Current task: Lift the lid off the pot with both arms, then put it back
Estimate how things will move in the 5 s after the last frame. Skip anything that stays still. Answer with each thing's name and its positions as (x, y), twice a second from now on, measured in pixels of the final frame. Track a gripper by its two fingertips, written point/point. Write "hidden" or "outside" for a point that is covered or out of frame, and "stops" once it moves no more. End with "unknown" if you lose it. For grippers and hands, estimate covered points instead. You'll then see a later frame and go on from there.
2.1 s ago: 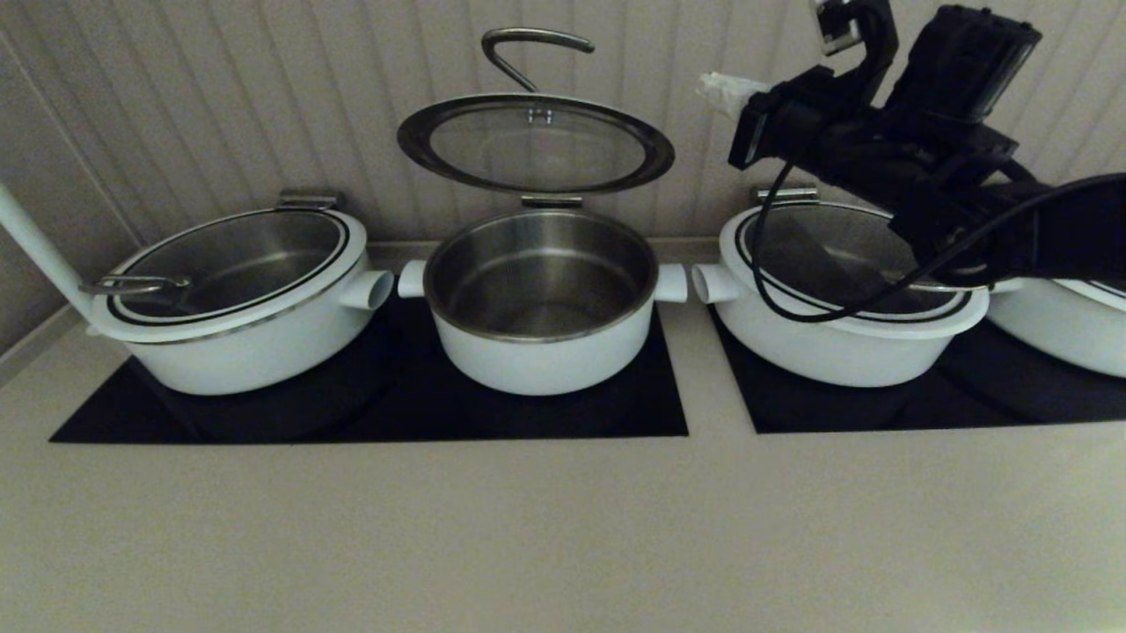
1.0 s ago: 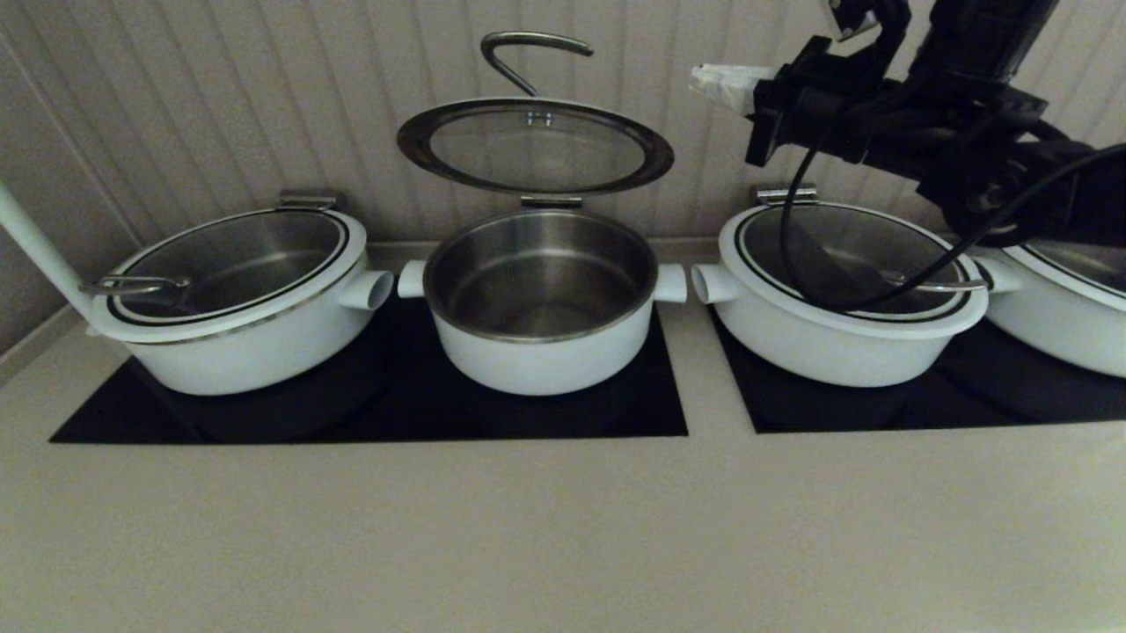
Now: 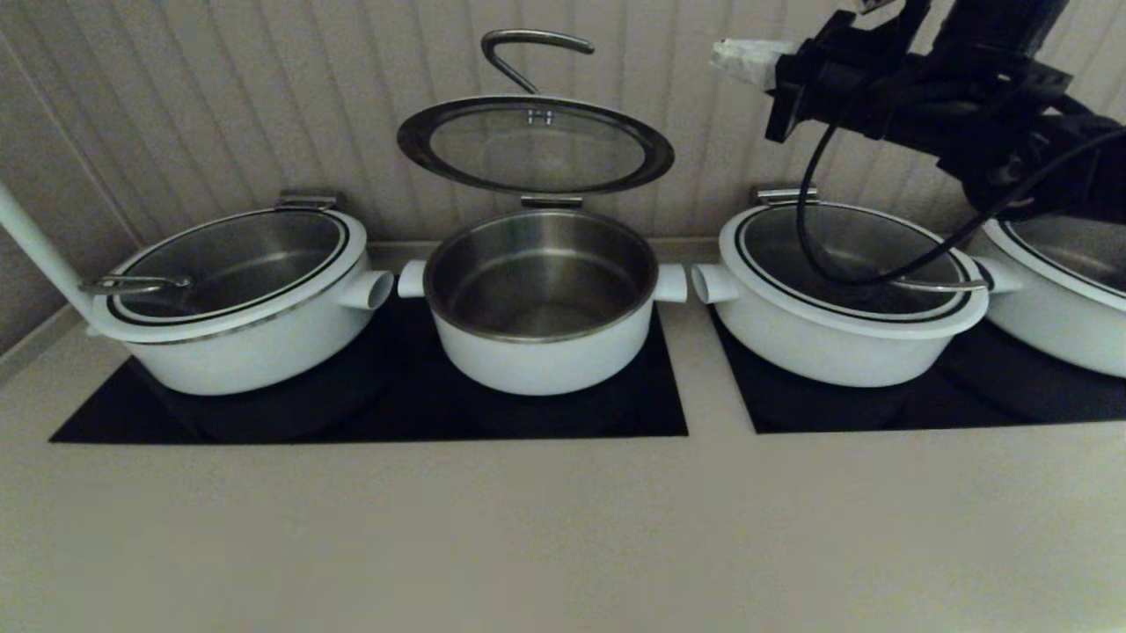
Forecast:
robot's right gripper: (707, 51)/(709, 49) (727, 32)/(729, 30) (712, 58)/(714, 56) (688, 104)/(689, 102) (679, 121)/(681, 119) (671, 127)/(673, 125) (641, 137)/(642, 135) (641, 123)/(642, 121) (651, 99)/(653, 97) (660, 133)/(661, 131) (660, 137)/(661, 135)

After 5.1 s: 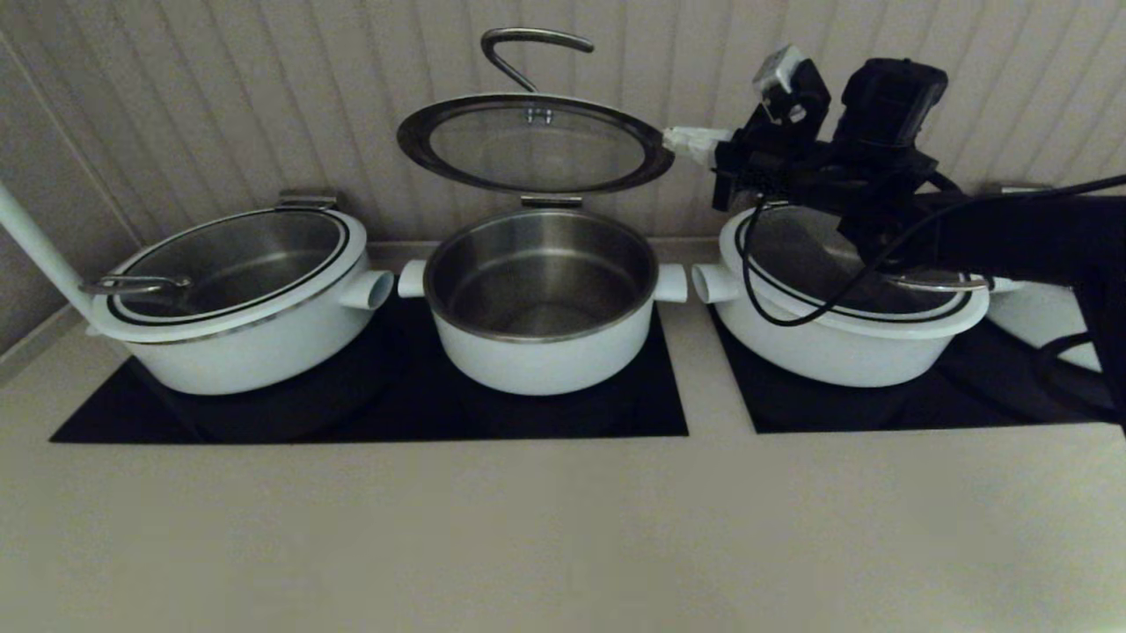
glass pot lid with metal handle: (535, 137) (535, 137) (535, 137) (531, 143) (528, 144) (526, 147) (524, 152) stops
robot's right gripper: (661, 133)/(662, 131) (671, 81)/(673, 79) (656, 120)/(658, 118) (649, 140)/(651, 138) (632, 141)/(633, 139) (612, 142)/(614, 140) (586, 141)/(588, 139) (580, 143)/(581, 141) (570, 147)/(571, 145) (572, 129)/(574, 126) (580, 83)/(581, 81)

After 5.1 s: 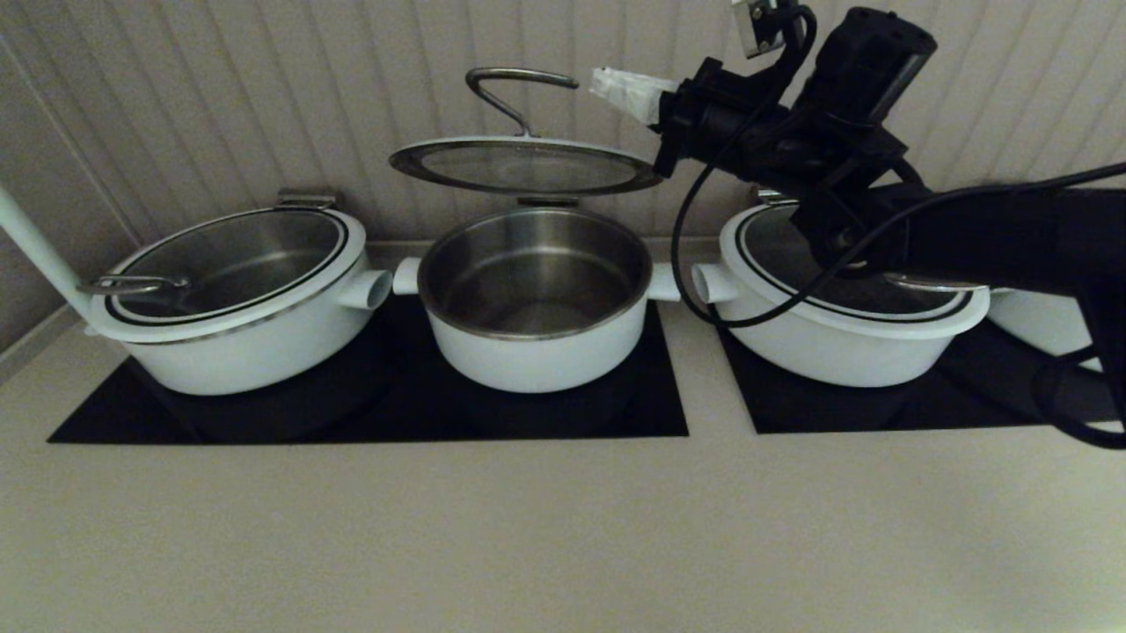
glass pot lid with metal handle: (526, 160) (526, 160) (526, 160) (526, 157) (526, 161) (526, 166) (526, 176) (526, 185) (526, 194) (526, 200) (526, 209)
robot's right gripper: (584, 77)/(585, 75) (628, 90)/(630, 88) (634, 121)/(636, 120) (616, 133)/(618, 131) (607, 138)/(609, 136) (602, 139)/(604, 137) (589, 149)/(591, 147) (581, 159)/(583, 157) (575, 175)/(576, 173) (565, 188)/(566, 186) (560, 201)/(562, 199)

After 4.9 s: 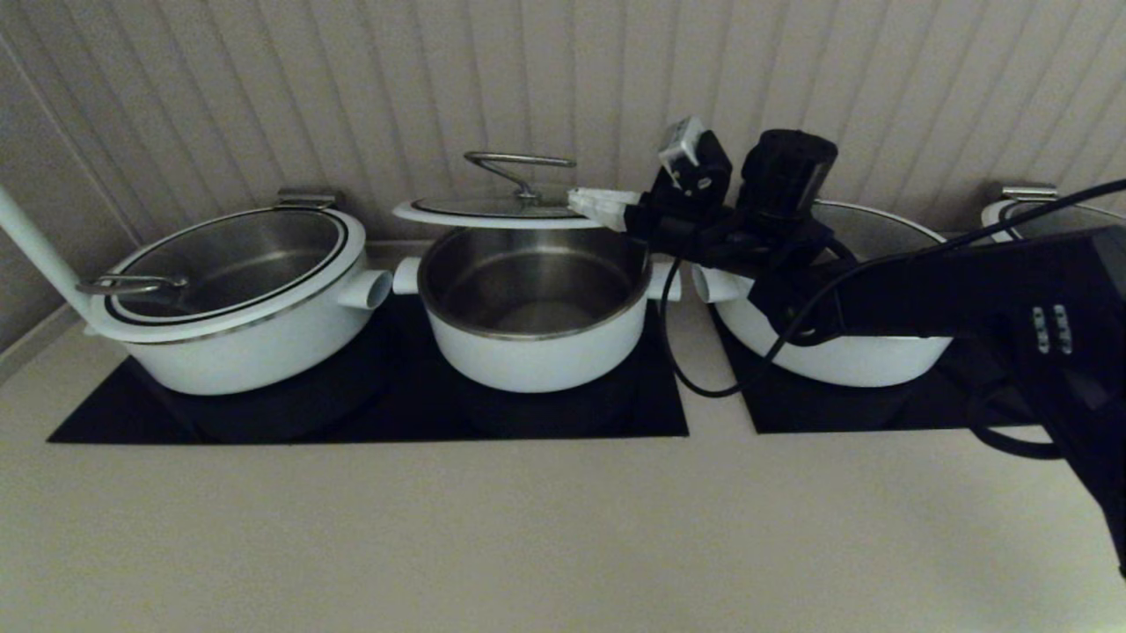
glass pot lid with metal handle: (526, 207) (526, 216) (526, 219) (526, 218) (526, 218) (526, 218) (526, 218) (527, 223) (528, 233) (528, 241) (529, 247)
robot's right gripper: (561, 199)/(562, 197) (557, 220)/(559, 217) (564, 238)/(566, 236) (569, 248)/(570, 246) (573, 228)/(574, 225) (592, 196)/(593, 194) (598, 195)/(599, 192) (590, 220)/(591, 218) (590, 237)/(592, 235) (593, 253)/(594, 251) (596, 265)/(597, 263)

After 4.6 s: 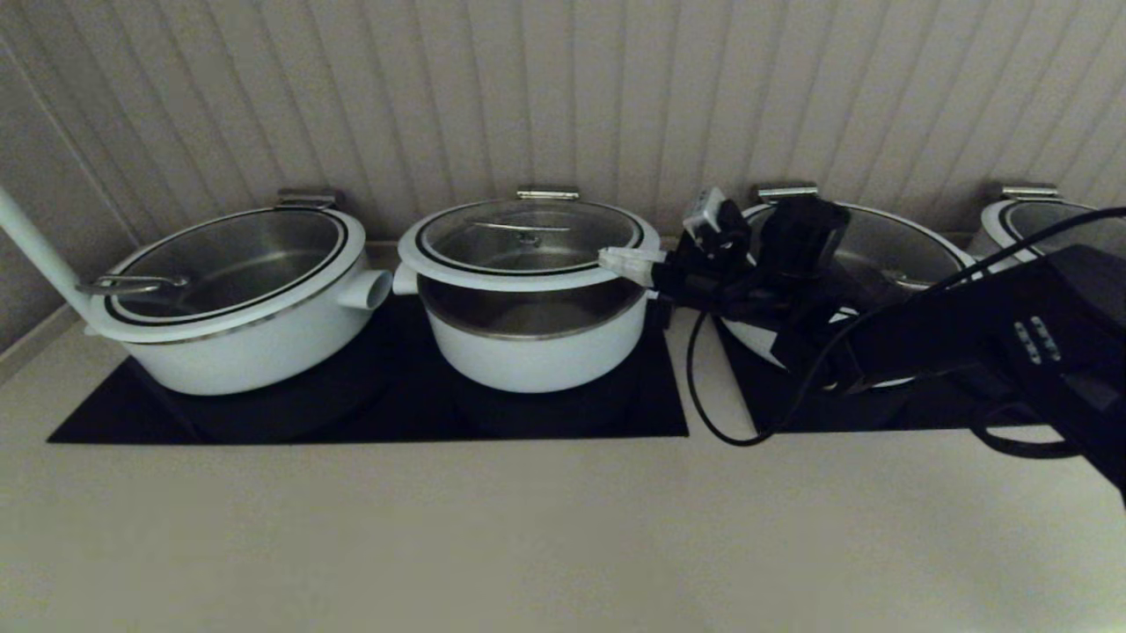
glass pot lid with metal handle: (528, 243) (529, 248) (530, 254) (531, 262) stops
robot's right gripper: (593, 256)/(595, 253) (596, 269)/(598, 266) (600, 285)/(601, 283) (600, 297)/(601, 295) (598, 308)/(600, 305) (598, 316)/(599, 313) (597, 319)/(598, 317) (610, 298)/(611, 296) (649, 217)/(650, 215) (737, 126)/(739, 123) (917, 218)/(919, 215)

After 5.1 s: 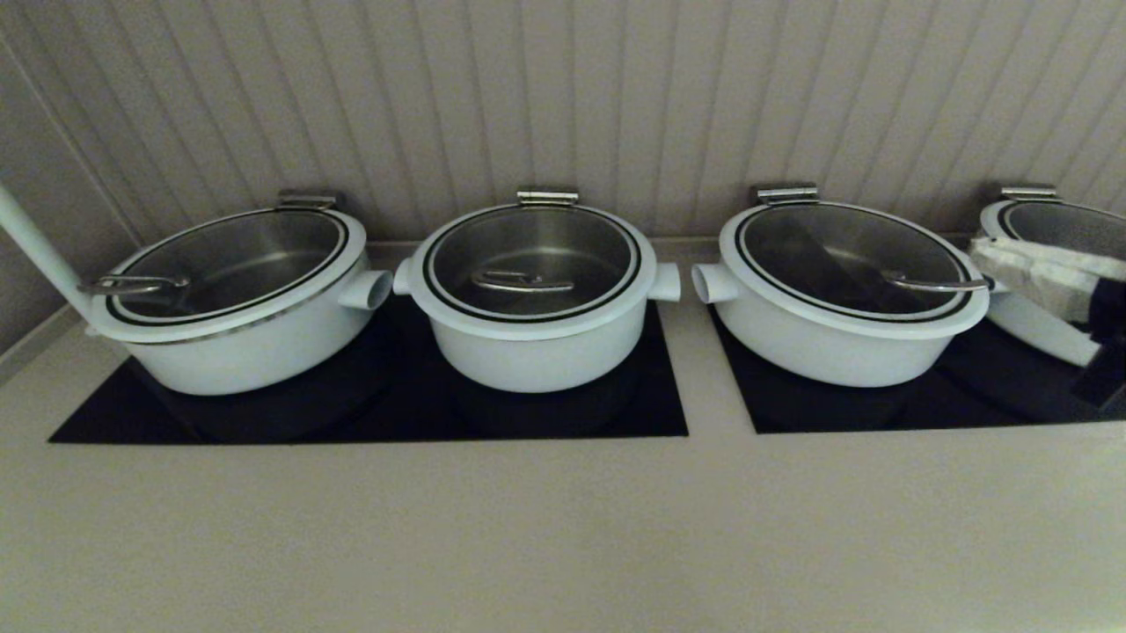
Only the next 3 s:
robot's right gripper: (962, 248)/(965, 245) (1060, 368)/(1064, 366) outside outside stops

